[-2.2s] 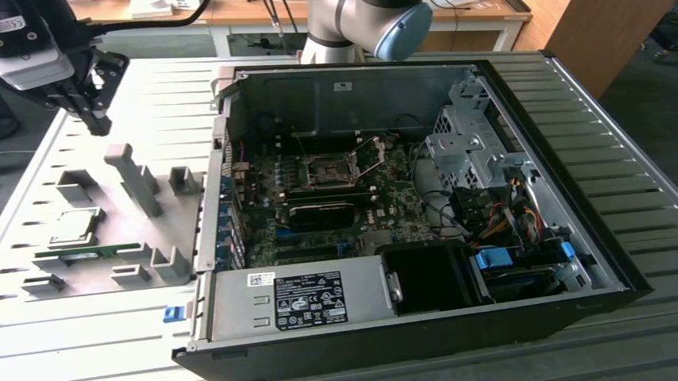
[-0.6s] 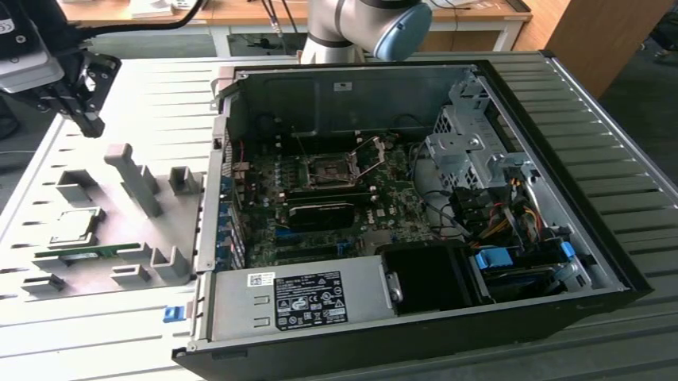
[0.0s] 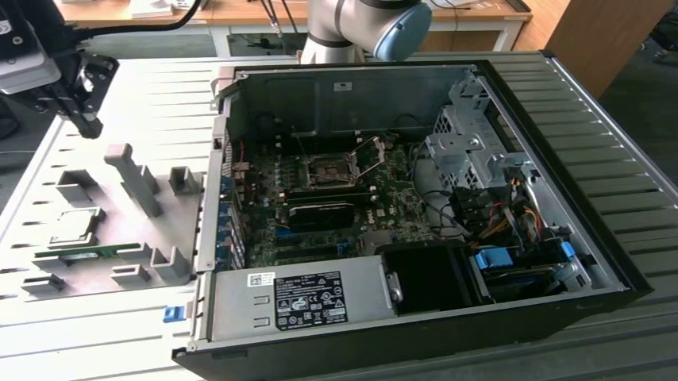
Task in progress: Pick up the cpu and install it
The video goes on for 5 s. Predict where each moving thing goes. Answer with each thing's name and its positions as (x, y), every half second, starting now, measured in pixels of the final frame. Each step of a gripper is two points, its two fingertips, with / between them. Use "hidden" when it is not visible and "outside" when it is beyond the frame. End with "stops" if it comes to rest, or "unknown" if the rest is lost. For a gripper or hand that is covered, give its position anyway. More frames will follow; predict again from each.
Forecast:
gripper: (97, 150)/(96, 150) (95, 151)/(95, 151) (94, 152)/(93, 152) (92, 152)/(91, 152) (88, 153)/(87, 153) (83, 154)/(82, 154) (80, 155)/(80, 155) (78, 156)/(78, 156) stops

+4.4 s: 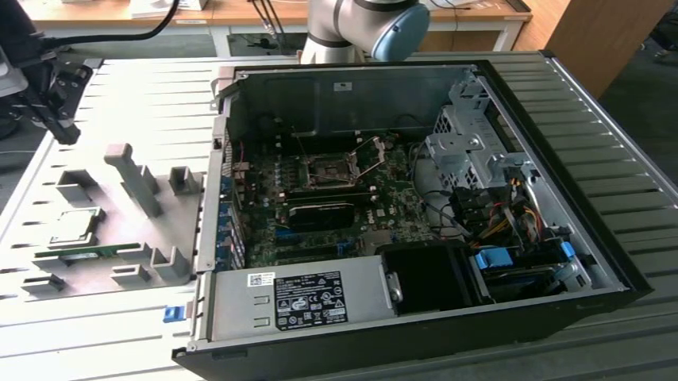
gripper: (75, 157)/(74, 157) (74, 158)/(73, 158) (72, 159)/(72, 159) (69, 159)/(69, 159) (63, 160)/(63, 160) (56, 162)/(55, 162) (49, 164)/(49, 164) (41, 165)/(40, 165) (33, 166)/(33, 166) (25, 168)/(25, 168) (20, 168)/(19, 169)

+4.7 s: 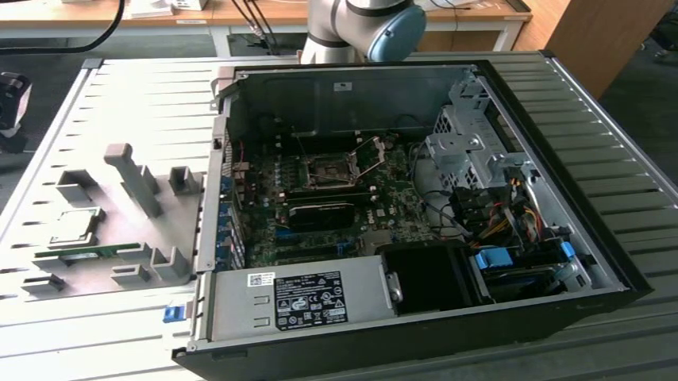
gripper: (23, 168)/(22, 168) (18, 169)/(18, 169) (14, 170)/(14, 170) (13, 171)/(12, 171) (13, 172)/(13, 172) (14, 172)/(14, 172) (15, 175)/(15, 175) (17, 180)/(17, 180) (25, 187)/(15, 187) (36, 191)/(11, 192) (45, 194)/(8, 196)

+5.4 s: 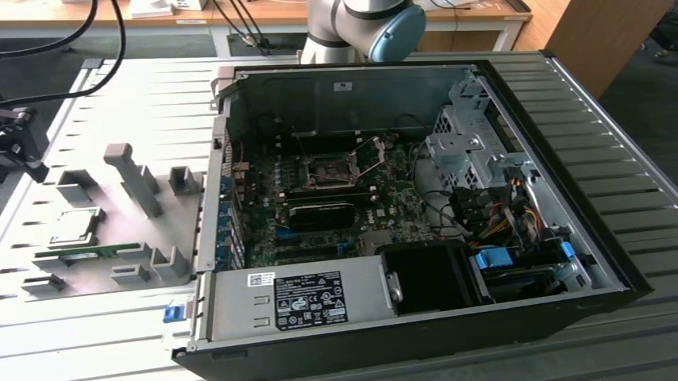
gripper: (47, 195)/(10, 198) (49, 197)/(12, 199) (50, 198)/(14, 201) (51, 200)/(15, 202) (52, 201)/(16, 203) (53, 201)/(17, 204) (54, 203)/(19, 206) (58, 208)/(23, 211) (61, 213)/(26, 215) (64, 216)/(29, 218) (66, 218)/(31, 221)

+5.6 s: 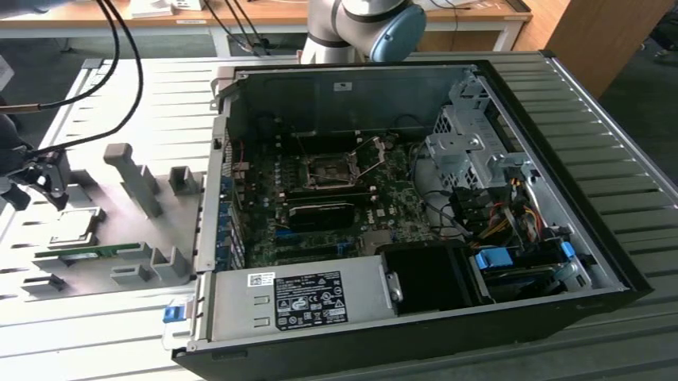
gripper: (68, 221)/(33, 223) (69, 222)/(34, 225) (74, 223)/(30, 225) (75, 224)/(31, 226) (76, 225)/(32, 229) (78, 227)/(34, 231) stops

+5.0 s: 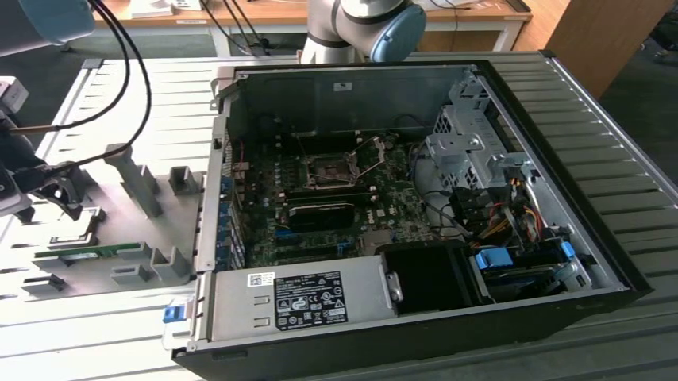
gripper: (81, 231)/(39, 234) (82, 231)/(39, 235) (82, 231)/(40, 235) (83, 232)/(40, 235) (84, 232)/(41, 236) (85, 233)/(43, 236) (87, 233)/(44, 236) (88, 234)/(46, 237) (90, 236)/(49, 239) (93, 237)/(52, 241) (95, 239)/(54, 242)

